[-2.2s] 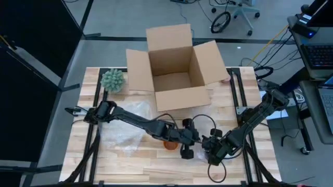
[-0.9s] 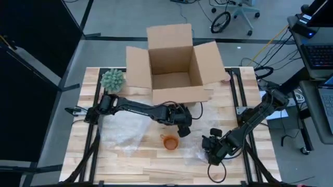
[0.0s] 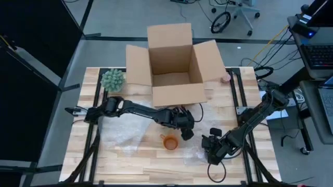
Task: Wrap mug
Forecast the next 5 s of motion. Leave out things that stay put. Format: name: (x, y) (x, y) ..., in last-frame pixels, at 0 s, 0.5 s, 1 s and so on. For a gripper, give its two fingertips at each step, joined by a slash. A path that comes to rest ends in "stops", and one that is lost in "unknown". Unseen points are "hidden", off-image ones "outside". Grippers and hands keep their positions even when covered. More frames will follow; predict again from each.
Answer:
bubble wrap sheet: (201, 135) (201, 135) (201, 135) (201, 135) (201, 136) (202, 138) (202, 140) (203, 142) (204, 145) stops
left gripper: (184, 107)/(176, 108) (180, 106)/(176, 105) (183, 107)/(180, 106) (185, 108)/(183, 107) (188, 109)/(186, 108) (192, 118)/(191, 117) (197, 127)/(196, 125) (201, 137)/(201, 135) (206, 145)/(206, 143) (207, 148)/(207, 147) (207, 149)/(207, 147)

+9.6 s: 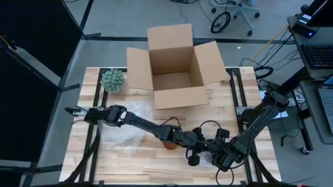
left gripper: (209, 149)/(209, 146) (204, 149)/(206, 144) (205, 155)/(208, 148) (206, 156)/(209, 150) (207, 155)/(208, 152) (207, 154)/(208, 153) (207, 154)/(208, 153) (207, 155)/(208, 152) (205, 154)/(207, 147) (206, 153)/(208, 147) (208, 152)/(209, 147)

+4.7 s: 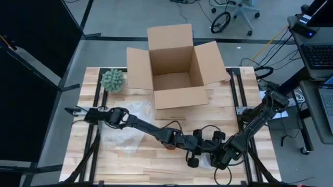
left gripper: (208, 153)/(209, 147) (208, 152)/(209, 148) (208, 151)/(209, 148) (208, 150)/(209, 149) (208, 150)/(208, 148) (205, 150)/(207, 145) (206, 152)/(208, 147) (208, 155)/(209, 152) stops
right gripper: (207, 153)/(208, 151) (207, 153)/(209, 149) (208, 154)/(210, 148) (208, 152)/(210, 147) (208, 150)/(209, 148) (208, 150)/(210, 148) (208, 150)/(210, 148) (209, 151)/(211, 147) (210, 151)/(212, 146) (213, 156)/(215, 148) (215, 162)/(215, 153)

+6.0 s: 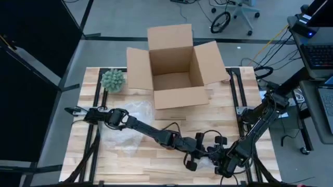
left gripper: (209, 156)/(209, 154) (211, 155)/(212, 151) (211, 154)/(211, 153) (211, 154)/(211, 153) (211, 155)/(212, 154) (211, 155)/(212, 154) (211, 155)/(211, 153) (210, 155)/(211, 152) (209, 154)/(210, 150) (208, 154)/(210, 148) (206, 164)/(209, 156)
right gripper: (209, 158)/(210, 155) (208, 158)/(209, 156) (210, 159)/(211, 155) (211, 161)/(212, 157) (221, 165)/(218, 155) (213, 161)/(213, 153) (209, 159)/(211, 155) stops

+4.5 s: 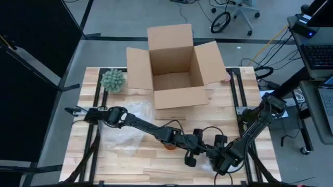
left gripper: (208, 154)/(210, 148) (206, 164)/(209, 156) (208, 165)/(212, 158) (211, 162)/(212, 157) (212, 160)/(212, 158) (212, 160)/(212, 158) (212, 159)/(212, 157) (212, 159)/(213, 157) stops
right gripper: (209, 158)/(210, 156) (209, 159)/(210, 156) (209, 159)/(211, 157) (210, 159)/(212, 155) (213, 159)/(214, 152) (216, 166)/(217, 157) (215, 167)/(216, 160) (214, 167)/(215, 161) (214, 166)/(215, 162) (214, 164)/(215, 161) (213, 161)/(214, 158)

